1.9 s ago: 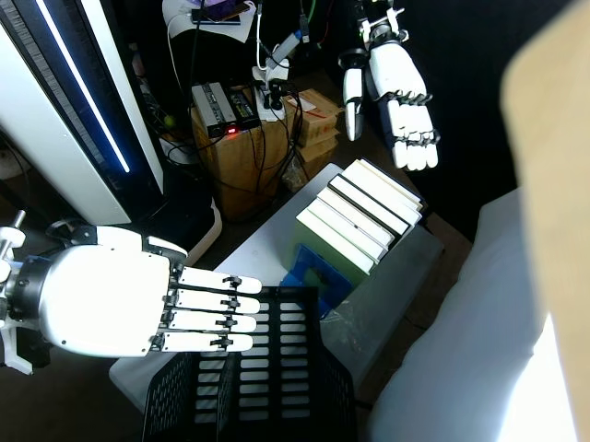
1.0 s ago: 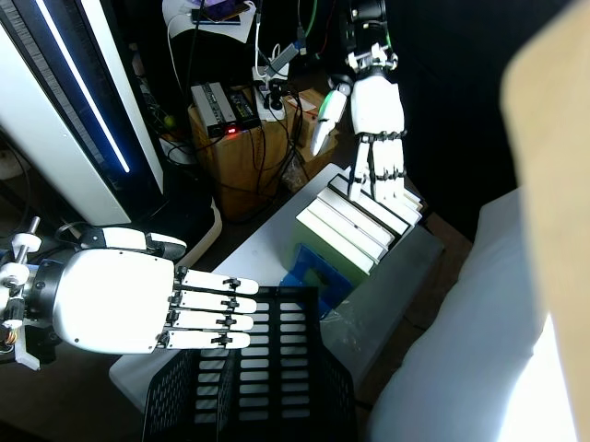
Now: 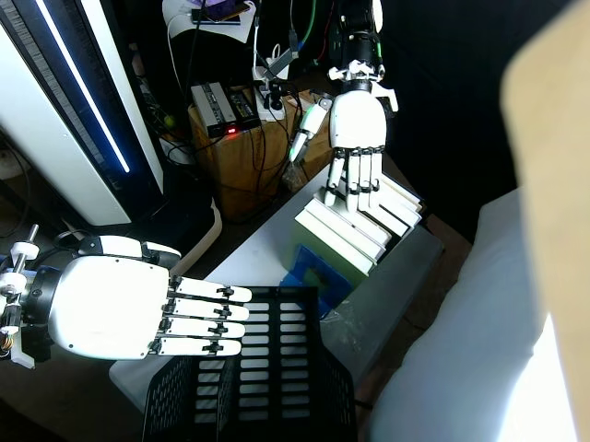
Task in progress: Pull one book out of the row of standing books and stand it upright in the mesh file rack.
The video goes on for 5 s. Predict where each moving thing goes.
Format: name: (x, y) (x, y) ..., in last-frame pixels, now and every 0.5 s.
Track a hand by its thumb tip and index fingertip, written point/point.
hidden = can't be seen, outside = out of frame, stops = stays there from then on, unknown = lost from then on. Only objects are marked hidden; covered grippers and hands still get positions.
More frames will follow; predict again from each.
beige hardcover book: (348, 221) (342, 218) (330, 212) (320, 207) (314, 205) (307, 202) stops
left robot hand: (181, 257)/(252, 296) (180, 259)/(249, 299) (177, 260)/(247, 301) (176, 261)/(245, 303) (175, 263)/(243, 304) (174, 264)/(242, 306) (187, 240)/(253, 268) (206, 211)/(267, 221) (242, 184)/(286, 175) (263, 170)/(302, 152) (275, 161)/(316, 145)
right robot hand: (292, 160)/(329, 204) (282, 152)/(321, 199) (271, 139)/(306, 187) (262, 129)/(294, 177) (257, 121)/(283, 168) (253, 114)/(273, 159) (291, 105)/(329, 139) (338, 96)/(398, 116) (375, 96)/(439, 102) (381, 96)/(443, 101) (384, 94)/(445, 99)

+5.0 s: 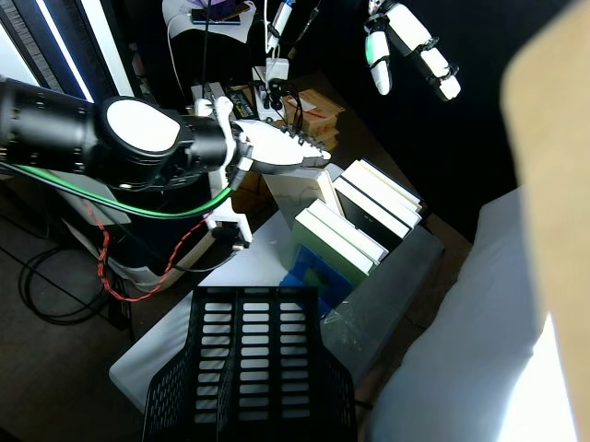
left robot hand: (275, 161)/(316, 145) (283, 155)/(326, 134) (286, 151)/(330, 126) (282, 152)/(328, 130) (276, 167)/(321, 149) (272, 178)/(319, 161) (271, 182)/(317, 166) (271, 186)/(315, 170) (271, 190)/(313, 175) (272, 194)/(311, 179) (272, 196)/(310, 182)
right robot hand: (384, 94)/(445, 99) (386, 90)/(447, 93) (385, 86)/(448, 87) (387, 83)/(450, 82) (390, 82)/(452, 80) (389, 81)/(450, 80) (390, 80)/(451, 79) (391, 79)/(453, 77) (394, 78)/(456, 76) (396, 78)/(459, 76) (400, 80)/(464, 78)

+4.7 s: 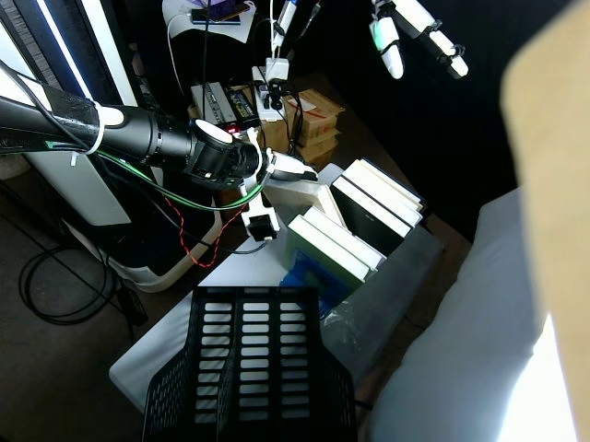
beige hardcover book: (305, 210) (306, 212) (307, 214) (307, 215) (307, 215) (308, 216) (313, 216) (321, 215) (325, 213) stops
left robot hand: (272, 195)/(311, 180) (272, 197)/(309, 183) (273, 198)/(307, 186) (273, 199)/(306, 187) (273, 199)/(307, 186) (268, 200)/(309, 183) (269, 202)/(318, 180) (273, 203)/(329, 176) (276, 203)/(335, 173) (278, 203)/(340, 172) (281, 203)/(344, 170)
right robot hand: (397, 77)/(460, 75) (402, 81)/(467, 80) (407, 85)/(474, 85) (408, 87)/(477, 87) (410, 85)/(478, 85) (410, 86)/(478, 86) (409, 86)/(478, 86) (409, 87)/(478, 87) (411, 87)/(479, 87) (414, 86)/(481, 86) (417, 85)/(482, 84)

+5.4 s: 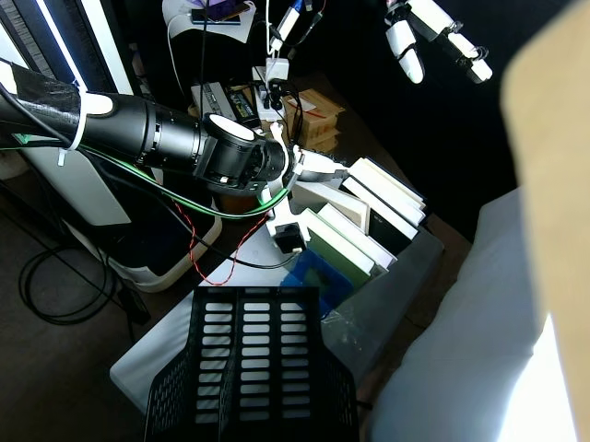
left robot hand: (281, 203)/(344, 170) (281, 193)/(351, 157) (285, 193)/(349, 167) (281, 192)/(344, 167) (281, 193)/(331, 175) (281, 197)/(312, 187) (281, 197)/(312, 188) (282, 197)/(314, 186) (283, 197)/(328, 179) (285, 197)/(341, 172) (290, 195)/(343, 172)
right robot hand: (418, 82)/(482, 81) (417, 79)/(480, 76) (419, 78)/(481, 75) (419, 75)/(482, 72) (420, 71)/(483, 67) stops

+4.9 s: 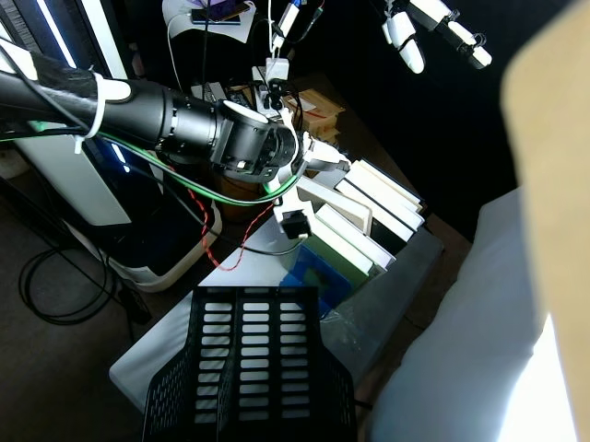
beige hardcover book: (330, 210) (325, 215) (325, 215) (328, 214) (331, 213) (340, 212) (353, 212) (374, 214) (401, 225) (422, 224) (450, 212)
left robot hand: (289, 193)/(348, 167) (296, 200)/(324, 192) (296, 200)/(324, 192) (297, 196)/(326, 190) (298, 192)/(327, 187) (303, 189)/(335, 185) (311, 187)/(349, 182) (325, 188)/(374, 182) (352, 189)/(404, 185) (372, 178)/(426, 173) (384, 163)/(454, 143)
right robot hand: (419, 72)/(484, 65) (419, 70)/(482, 64) (419, 69)/(482, 64) (417, 69)/(481, 64) (416, 70)/(481, 64) (411, 74)/(474, 70) (403, 80)/(464, 78) (400, 85)/(460, 84) (398, 82)/(457, 83) (396, 81)/(455, 84) (398, 88)/(455, 93)

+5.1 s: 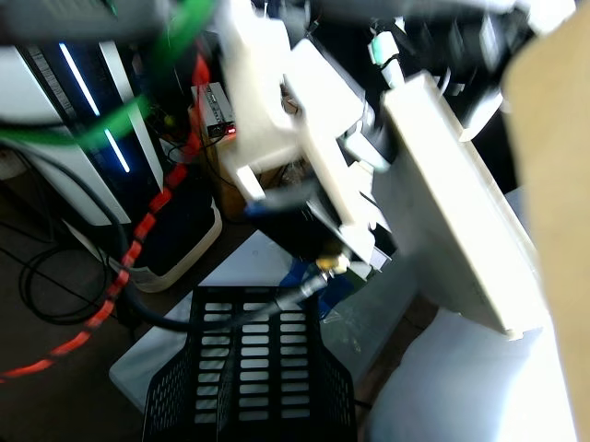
beige hardcover book: (457, 210) (400, 304) (368, 331) (341, 343) (325, 344) (313, 342) (299, 341) (285, 360) (282, 387) (284, 386) (281, 381)
left robot hand: (387, 161)/(461, 136) (335, 236)/(415, 224) (311, 261)/(386, 254) (295, 274)/(362, 269) (290, 280)/(350, 281) (289, 285)/(340, 292) (285, 296)/(329, 308) (273, 324)/(318, 341) (268, 352)/(313, 369) (271, 356)/(324, 367) (263, 359)/(340, 359)
right robot hand: (398, 90)/(455, 95) (395, 94)/(452, 99) (393, 95)/(451, 100) (390, 95)/(450, 100) (390, 96)/(450, 100) (389, 97)/(449, 100) (388, 98)/(448, 101) (386, 100)/(446, 103) stops

